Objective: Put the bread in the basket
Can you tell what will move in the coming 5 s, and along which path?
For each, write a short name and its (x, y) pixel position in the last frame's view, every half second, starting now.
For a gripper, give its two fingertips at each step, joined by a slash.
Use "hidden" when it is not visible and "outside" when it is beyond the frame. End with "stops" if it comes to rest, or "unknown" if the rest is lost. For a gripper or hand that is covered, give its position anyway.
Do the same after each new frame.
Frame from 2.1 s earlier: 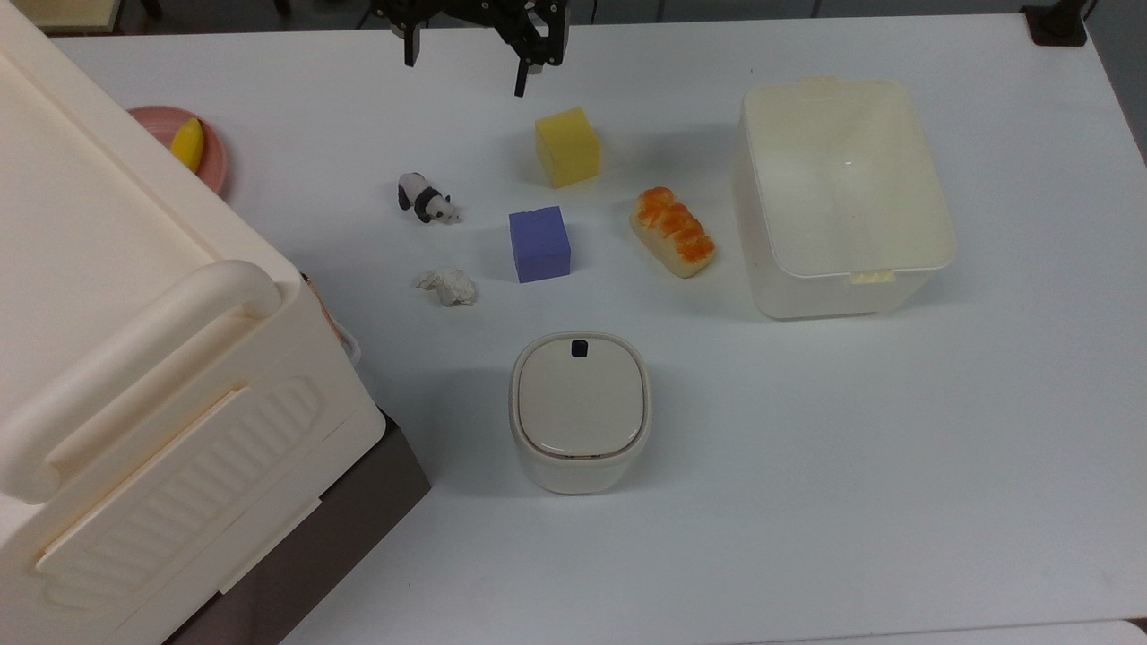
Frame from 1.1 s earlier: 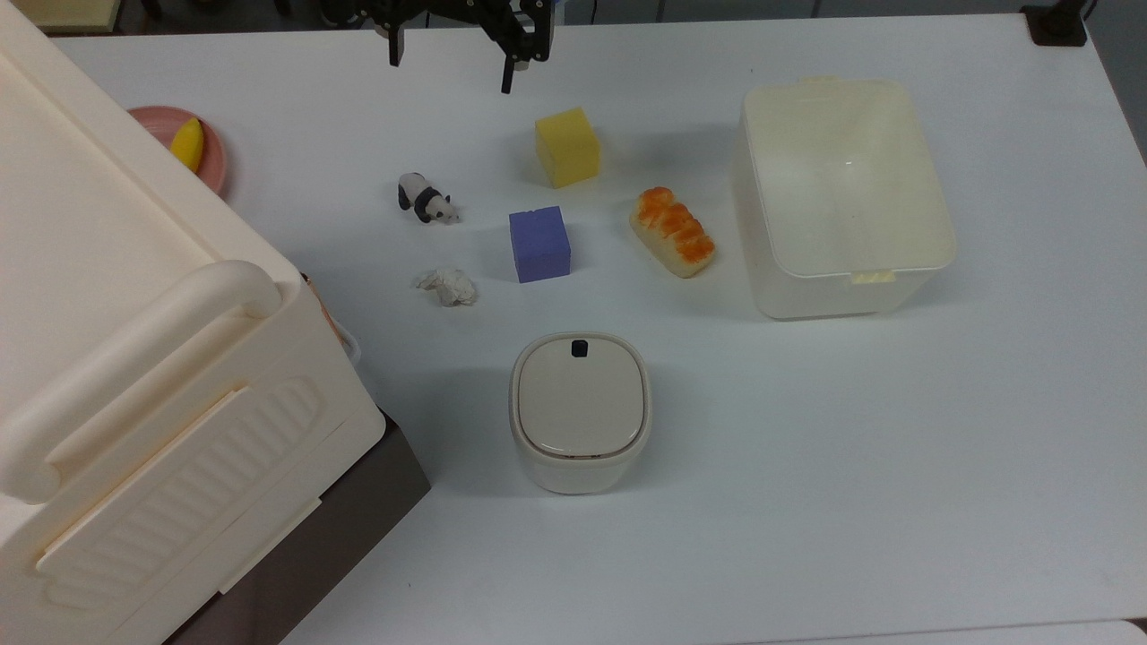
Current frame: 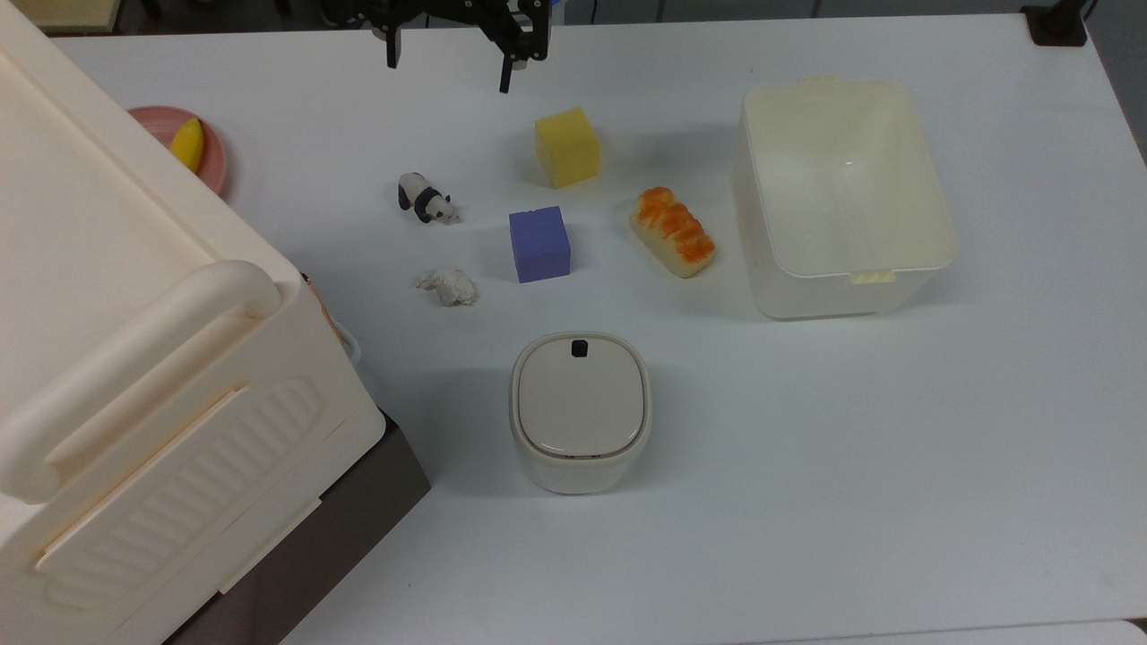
translucent white plastic basket: (841, 199) (841, 199) (841, 199) (841, 199) (841, 199) (841, 199) (832, 199) (827, 204) (882, 221) stops
gripper: (398, 62)/(499, 85) (395, 56)/(496, 79) (536, 79)/(628, 84) (594, 80)/(675, 83) (596, 157)/(671, 154) (649, 174)/(710, 148) (652, 191)/(703, 155) (633, 219)/(684, 183) (647, 213)/(701, 178) (639, 208)/(692, 173) (635, 213)/(683, 174)

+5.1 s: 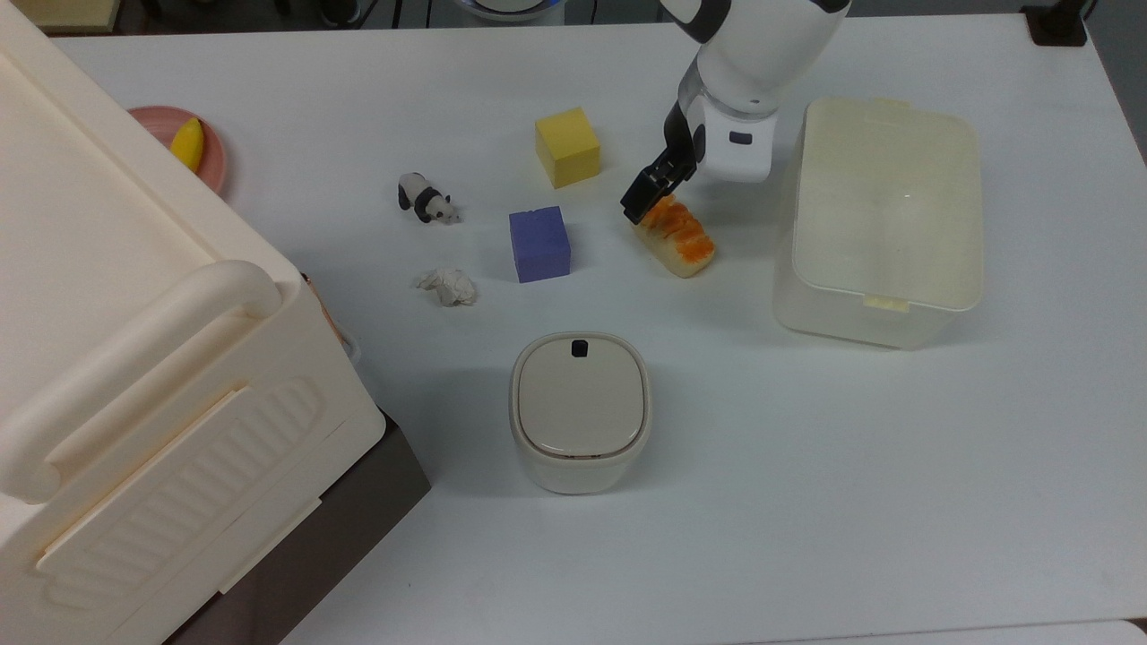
golden bread roll: (672, 231) (672, 231) (672, 231) (672, 231) (672, 231) (672, 231) (672, 231) (675, 231) (683, 229) (675, 234) (709, 199)
gripper: (634, 214)/(681, 175) (625, 223)/(670, 180) (618, 226)/(657, 186) (622, 226)/(663, 181) (639, 222)/(678, 176) (667, 239)/(707, 193) (669, 243)/(709, 198) (663, 251)/(699, 208) (677, 242)/(687, 232) (665, 249)/(674, 243) (693, 212)/(704, 207)

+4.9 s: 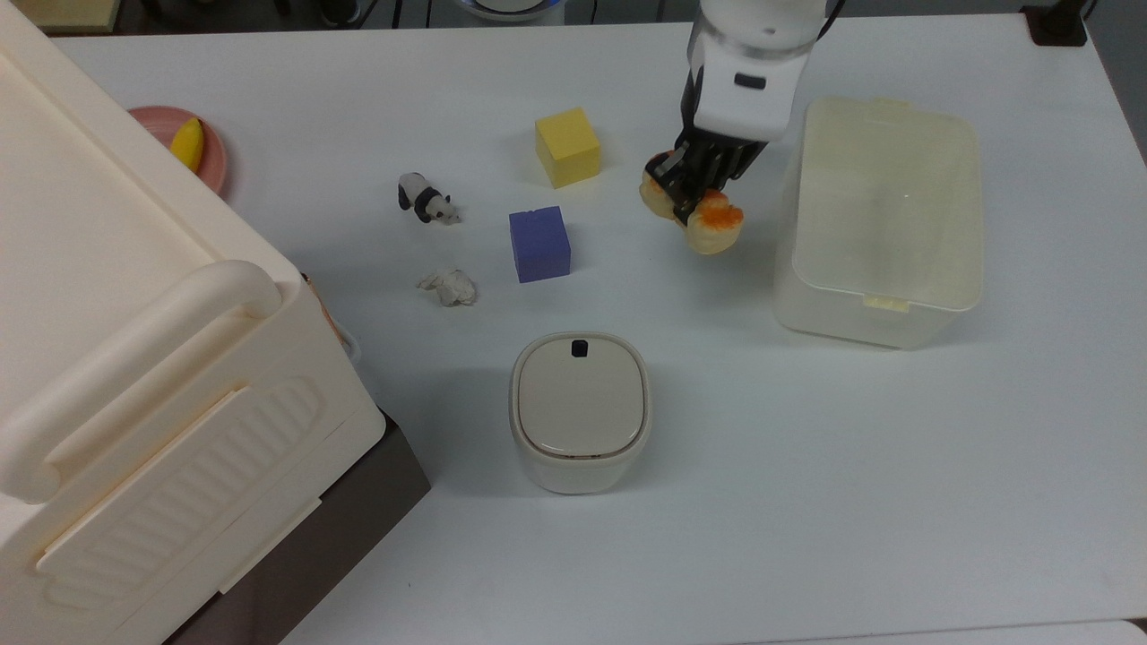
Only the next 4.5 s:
golden bread roll: (692, 206) (800, 162) (868, 143) (888, 166) (885, 212) (875, 213) stops
gripper: (685, 216)/(696, 211) (789, 178)/(800, 173) (866, 155)/(875, 150) (865, 159)/(893, 144) (851, 161)/(911, 129) (709, 162)/(793, 148) (366, 83)/(468, 103) (352, 80)/(451, 106) (371, 54)/(471, 88) outside/(469, 25)

